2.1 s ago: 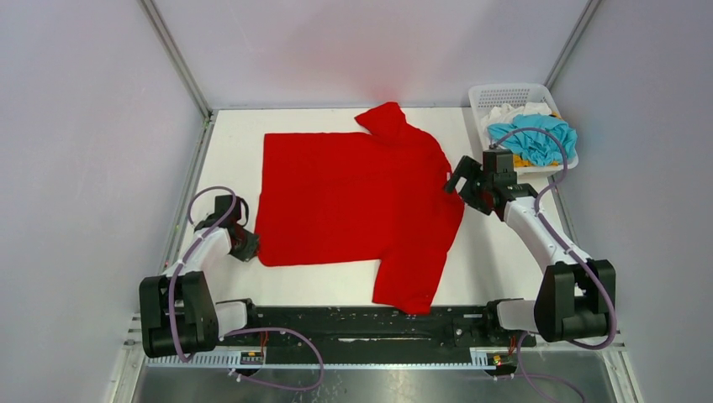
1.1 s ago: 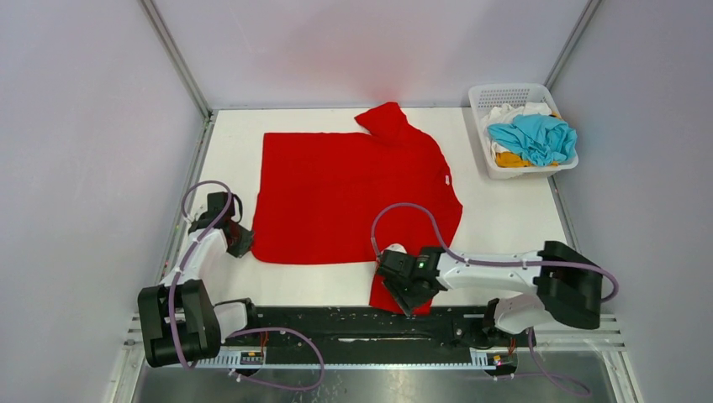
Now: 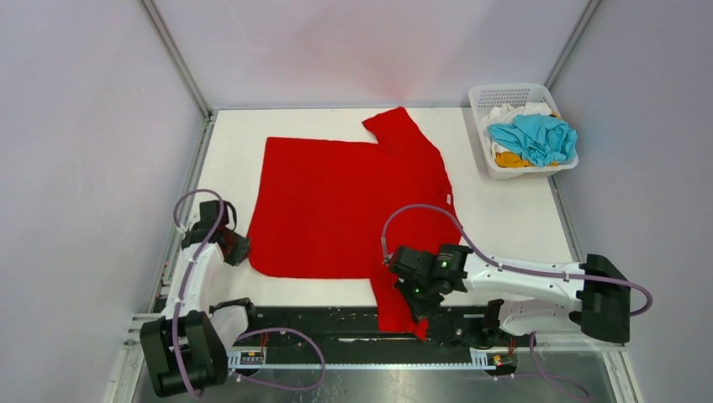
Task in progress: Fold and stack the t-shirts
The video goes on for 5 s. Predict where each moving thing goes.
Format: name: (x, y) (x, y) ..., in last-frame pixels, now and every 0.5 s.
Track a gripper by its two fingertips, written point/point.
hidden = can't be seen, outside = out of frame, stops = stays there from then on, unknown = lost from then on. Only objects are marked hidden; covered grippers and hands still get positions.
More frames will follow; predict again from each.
red t-shirt: (360, 216) (360, 212) (361, 197) (361, 189) stops
robot's left gripper: (247, 255)/(247, 255) (252, 249)/(252, 249) (253, 220)/(253, 220) (254, 210)/(254, 210) (249, 213)/(259, 188) (257, 204)/(273, 178) (275, 225)/(295, 203) stops
robot's right gripper: (416, 321)/(416, 321) (408, 282)/(408, 282) (417, 230)/(417, 230) (424, 204)/(424, 204) (414, 174)/(426, 175) (407, 196)/(435, 201) (393, 205)/(417, 210) (401, 204)/(402, 204) (390, 183)/(392, 185) (385, 151)/(406, 163) (406, 191)/(433, 179)

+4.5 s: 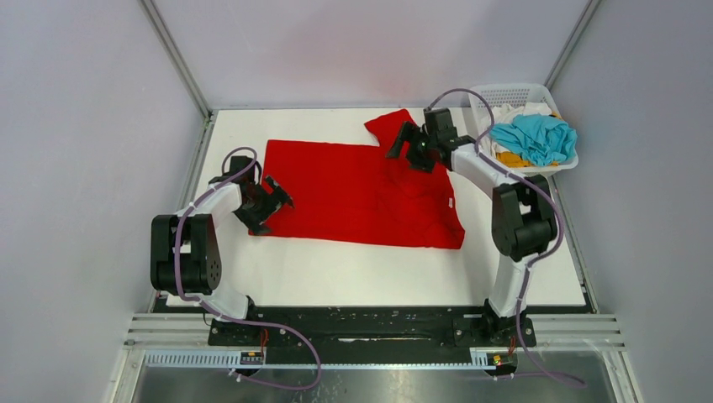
red t-shirt: (361, 187) (361, 187) (361, 187) (359, 187) (359, 189) (361, 195) (369, 218) (370, 230) stops
robot's left gripper: (273, 230)/(294, 208) (274, 231)/(294, 209) (271, 232)/(290, 210) (267, 232)/(287, 209) (284, 212)/(305, 192) (297, 231)/(318, 212) (302, 258)/(322, 239) (298, 278)/(320, 258) (278, 260)/(303, 241) (243, 209)/(266, 187) (256, 196)/(276, 180)
robot's right gripper: (386, 155)/(408, 166) (407, 192)/(434, 179) (412, 192)/(436, 176) (426, 138)/(454, 128) (400, 191)/(429, 191) (408, 237)/(437, 243) (420, 255)/(448, 268) (423, 260)/(450, 274) (427, 260)/(455, 274) (430, 215)/(460, 224) (430, 223)/(461, 228)

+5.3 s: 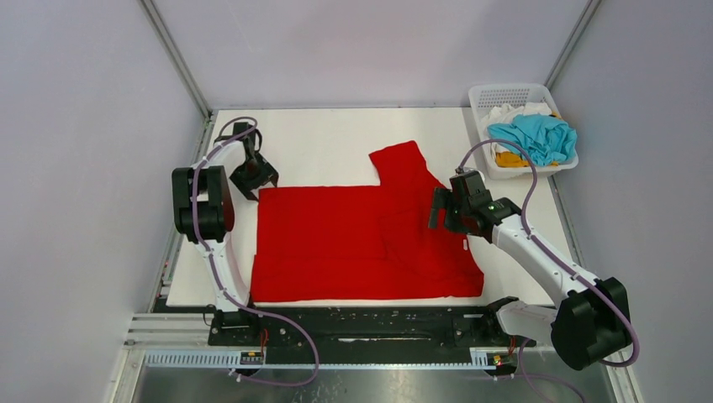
robot's left gripper: (259, 200)/(274, 187) (258, 198)/(268, 191) (263, 193)/(263, 193) (264, 193)/(264, 193) (266, 198)/(266, 198) (267, 199)/(267, 199) (268, 199)/(268, 199) (269, 200)/(269, 200) (270, 196)/(270, 196) (269, 199)/(269, 199) (266, 202)/(266, 202)
robot's right gripper: (431, 222)/(462, 228) (432, 223)/(463, 229) (430, 216)/(461, 222) (395, 144)/(423, 150) (388, 117)/(412, 129) (393, 132)/(415, 146) (393, 143)/(412, 153) (410, 168)/(416, 169) (409, 160)/(410, 160) (408, 163)/(409, 163) (419, 177)/(420, 177)

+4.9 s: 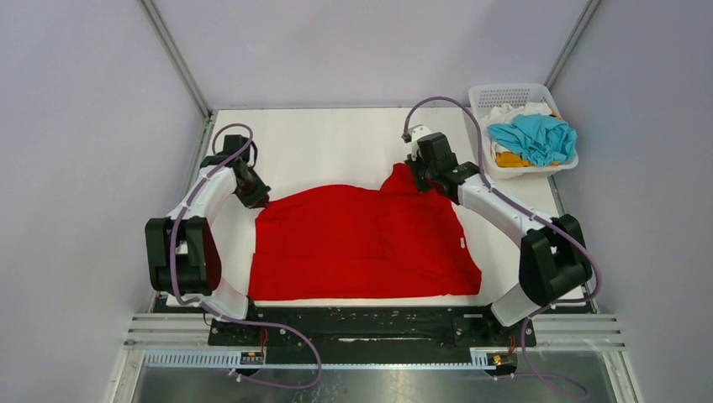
red t-shirt: (367, 238) (366, 238) (366, 247) (367, 255) (368, 257) (368, 257) (368, 257) (368, 259) stops
robot's left gripper: (266, 205)/(266, 205) (265, 192)/(265, 192) (266, 213)/(266, 213) (267, 238)/(267, 238) (259, 228)/(259, 228) (262, 247)/(263, 246) (252, 233)/(275, 210) (289, 244)/(314, 227) (274, 274)/(300, 256) (264, 273)/(292, 254) (267, 267)/(295, 249)
robot's right gripper: (418, 180)/(419, 180) (423, 175)/(424, 175) (426, 203)/(427, 203) (441, 227)/(442, 227) (450, 232)/(452, 232) (443, 247)/(452, 246) (429, 248)/(459, 247) (409, 227)/(439, 225) (414, 255)/(443, 252) (418, 290)/(445, 287) (403, 255)/(432, 253)

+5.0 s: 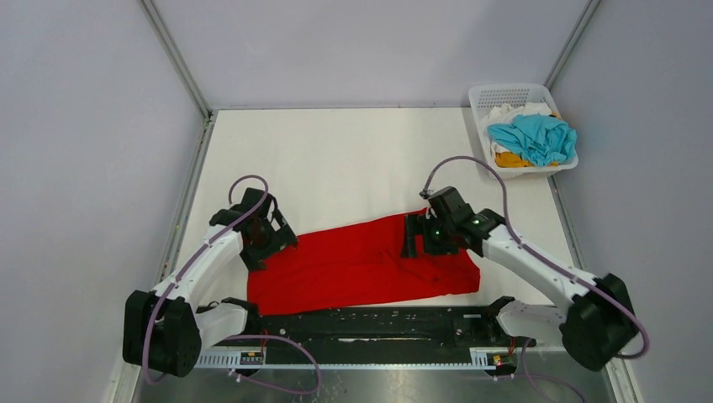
red t-shirt: (365, 263) (365, 263) (364, 260) (360, 244) (366, 215) (372, 206) (379, 213) stops
robot's left gripper: (268, 267)/(295, 249) (268, 270)/(295, 252) (278, 269)/(305, 252) (299, 274)/(326, 260) (341, 250)/(369, 239) (382, 256)/(409, 246) (409, 258)/(437, 252) (328, 278)/(359, 276) (325, 290)/(356, 288) (342, 296)/(352, 296) (348, 297)/(348, 297)
robot's right gripper: (402, 255)/(431, 253) (398, 292)/(423, 285) (408, 266)/(437, 271) (410, 220)/(433, 237) (409, 155)/(428, 174) (387, 125)/(403, 144) (378, 130)/(400, 139) (430, 136)/(462, 143) (425, 239)/(453, 247) (416, 262)/(443, 266) (405, 295)/(423, 297)

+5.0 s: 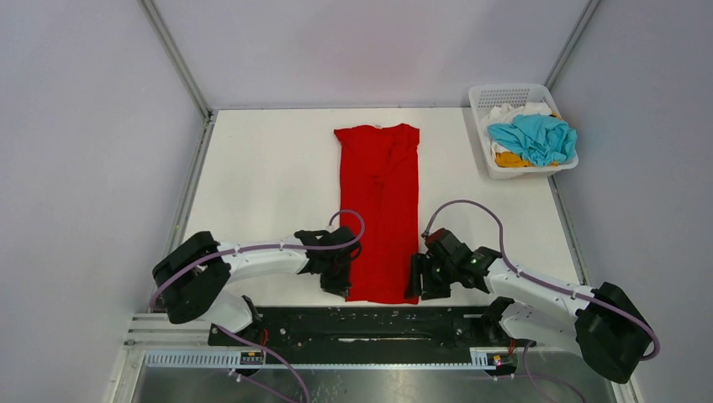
red t-shirt: (379, 213) (379, 216) (377, 220) (378, 199) (378, 190) stops
robot's left gripper: (348, 297)/(348, 297) (341, 299)/(341, 299) (337, 302)/(337, 302) (355, 239)/(355, 239) (354, 199)/(354, 199) (354, 189)/(354, 189) (330, 200)/(357, 190) (318, 232)/(345, 221) (330, 235)/(354, 224) (344, 235)/(344, 235) (344, 235)/(344, 235)
robot's right gripper: (405, 296)/(423, 298) (416, 305)/(416, 305) (409, 306)/(409, 306) (400, 250)/(400, 250) (405, 206)/(405, 206) (405, 193)/(405, 193) (397, 188)/(420, 198) (411, 226)/(435, 235) (406, 231)/(429, 241) (404, 235)/(425, 244) (411, 246)/(411, 246)

